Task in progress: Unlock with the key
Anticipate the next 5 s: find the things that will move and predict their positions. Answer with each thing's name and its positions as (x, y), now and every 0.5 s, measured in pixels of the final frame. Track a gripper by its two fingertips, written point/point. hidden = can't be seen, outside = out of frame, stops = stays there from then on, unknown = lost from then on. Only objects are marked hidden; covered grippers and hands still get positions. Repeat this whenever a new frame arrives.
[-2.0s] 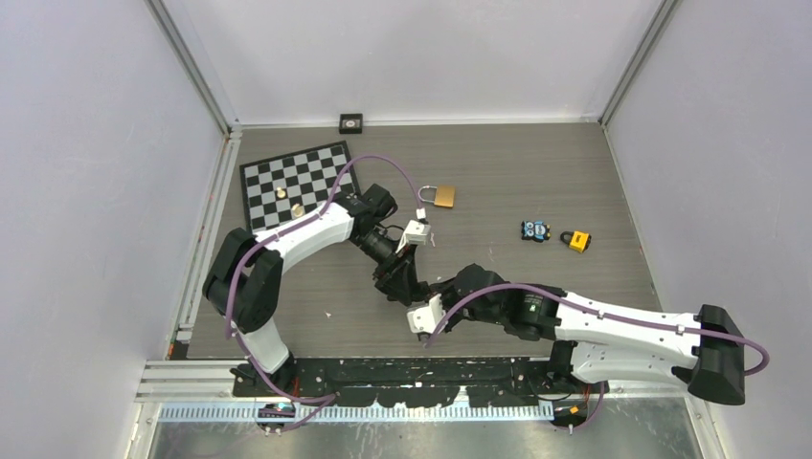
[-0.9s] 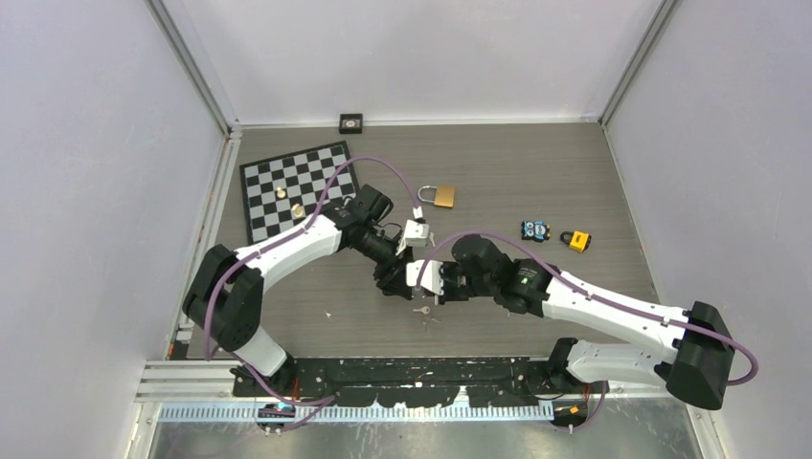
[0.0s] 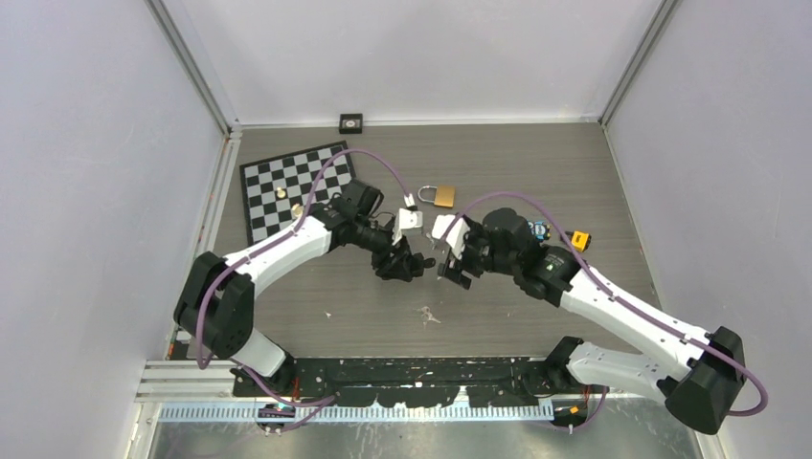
black padlock: (411, 264) (416, 239) (424, 236) (430, 229) (433, 225) (429, 228) (428, 235) (430, 236) (433, 229) (438, 220) (449, 216)
black-headed key: (430, 262) (431, 235) (438, 235) hidden hidden hidden hidden hidden hidden hidden hidden
robot's left gripper: (412, 260)/(412, 277) (411, 231)/(414, 252) (415, 229)/(420, 250) (413, 222)/(420, 242) (412, 217)/(419, 237) (402, 200)/(416, 237) (410, 216)/(417, 247) (416, 237)/(417, 253) (417, 260)/(414, 276) (410, 238)/(409, 269) (425, 240)/(423, 270)
robot's right gripper: (441, 270)/(451, 237) (428, 220)/(447, 206) (418, 225)/(433, 222) (412, 228)/(422, 228) (413, 229)/(418, 230) (428, 230)/(433, 228) (431, 235)/(435, 231) (432, 237)/(437, 233) (438, 224)/(443, 222) stops

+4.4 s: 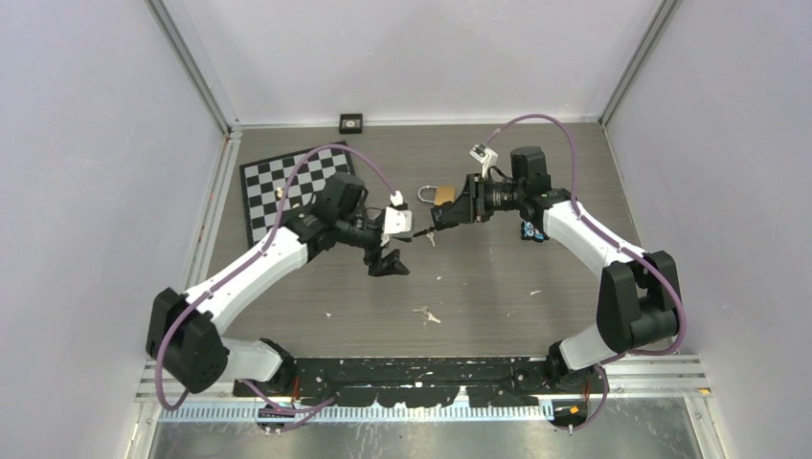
black padlock: (436, 221) (447, 216) (458, 212) (476, 204) (491, 193) (496, 191) (502, 196) (505, 200) (495, 196) stops
robot's left gripper: (411, 242)/(410, 272) (423, 236)/(422, 267) (422, 243)/(417, 279) (405, 223)/(408, 263) (392, 219)/(398, 259) (391, 221)/(398, 261) (392, 222)/(399, 262) (390, 221)/(398, 261) (388, 220)/(397, 260) (374, 206)/(391, 242) (376, 199)/(395, 232)
robot's right gripper: (441, 219)/(446, 217) (440, 219)/(444, 218) (449, 214)/(454, 214) (477, 198)/(484, 201) (495, 185)/(501, 190) (500, 185)/(508, 193) (500, 183)/(513, 199) (503, 194)/(522, 210) (489, 197)/(513, 207) (498, 190)/(525, 197) (502, 187)/(530, 191)

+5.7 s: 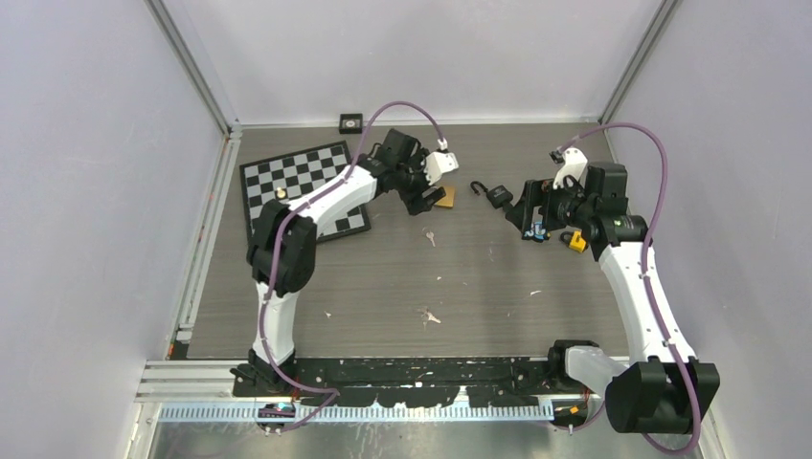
small silver keys on a ring: (428, 314) (428, 314) (428, 314) (428, 314) (426, 315) (421, 312) (415, 289) (413, 284) (412, 283) (409, 277) (390, 246)
robot's left gripper: (421, 183)/(431, 209) (421, 208)/(431, 225) (423, 267)/(430, 286) (422, 305)/(429, 318) (426, 311)/(431, 320) (424, 304)/(424, 305) (411, 281)/(411, 282) (411, 281)/(411, 281) (411, 281)/(411, 282) (409, 276)/(410, 277) (390, 244)/(390, 245)
robot's right gripper: (508, 215)/(539, 210) (511, 215)/(541, 210) (509, 218)/(539, 213) (510, 220)/(539, 216) (511, 220)/(541, 216) (520, 220)/(551, 216) (554, 231)/(590, 225) (570, 238)/(599, 222) (573, 246)/(591, 225) (556, 261)/(564, 248) (495, 284)/(498, 268)

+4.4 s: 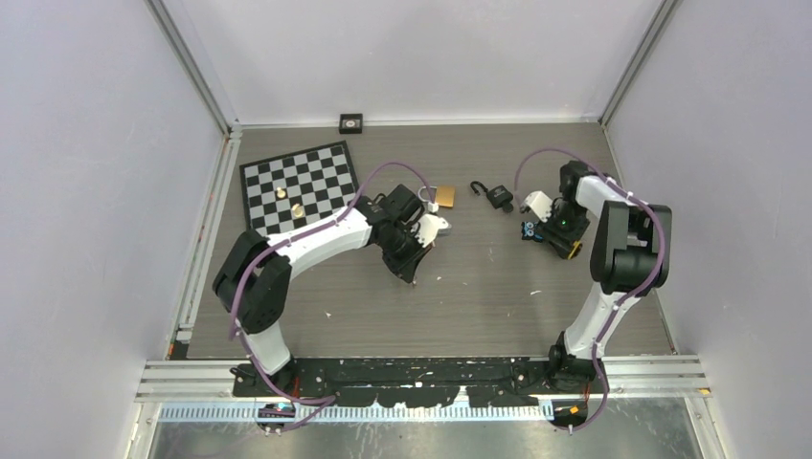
small silver keys on a ring: (412, 283) (393, 251) (376, 226) (374, 216) (390, 202) (413, 207) (423, 214) (428, 220) stops
yellow padlock: (570, 246) hidden hidden (452, 297) stops
robot's left gripper: (410, 278)/(411, 279) (394, 250)/(394, 250) (367, 221)/(368, 221) (368, 212)/(368, 212) (385, 195)/(385, 195) (409, 201)/(409, 201) (423, 212)/(423, 212) (424, 215)/(424, 215) (419, 212)/(423, 218) (423, 217)/(426, 228) (433, 216)/(434, 222)
robot's right gripper: (563, 256)/(572, 243) (504, 279)/(508, 263) (461, 308)/(461, 291) (450, 312)/(455, 281) (446, 235)/(464, 211) (425, 226)/(436, 205) (417, 228)/(420, 221) (427, 227)/(428, 226) (433, 232)/(434, 231) (435, 224)/(435, 222) (434, 223)/(434, 222)

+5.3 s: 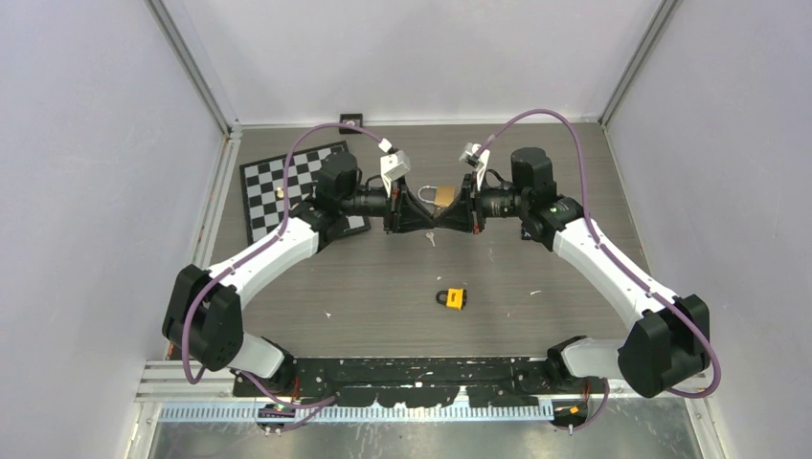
small silver keys on a ring: (434, 222) (433, 222) (433, 222) (434, 223) (431, 223) (423, 230) (423, 245) (424, 260) (424, 264) stops
robot's left gripper: (433, 218)/(434, 222) (431, 213)/(433, 221) (431, 213)/(433, 221) (434, 218)/(434, 220) (432, 220)/(433, 221) (412, 232)/(412, 233) (414, 258)/(414, 258) (420, 259)/(420, 259) stops
robot's right gripper: (434, 223)/(435, 222) (435, 224)/(435, 223) (435, 226)/(436, 224) (435, 226)/(436, 225) (437, 228)/(438, 227) (446, 237)/(454, 221) (439, 242)/(446, 228) (427, 253)/(431, 240) (425, 263)/(428, 252) (427, 257)/(431, 248) (427, 250)/(431, 241)

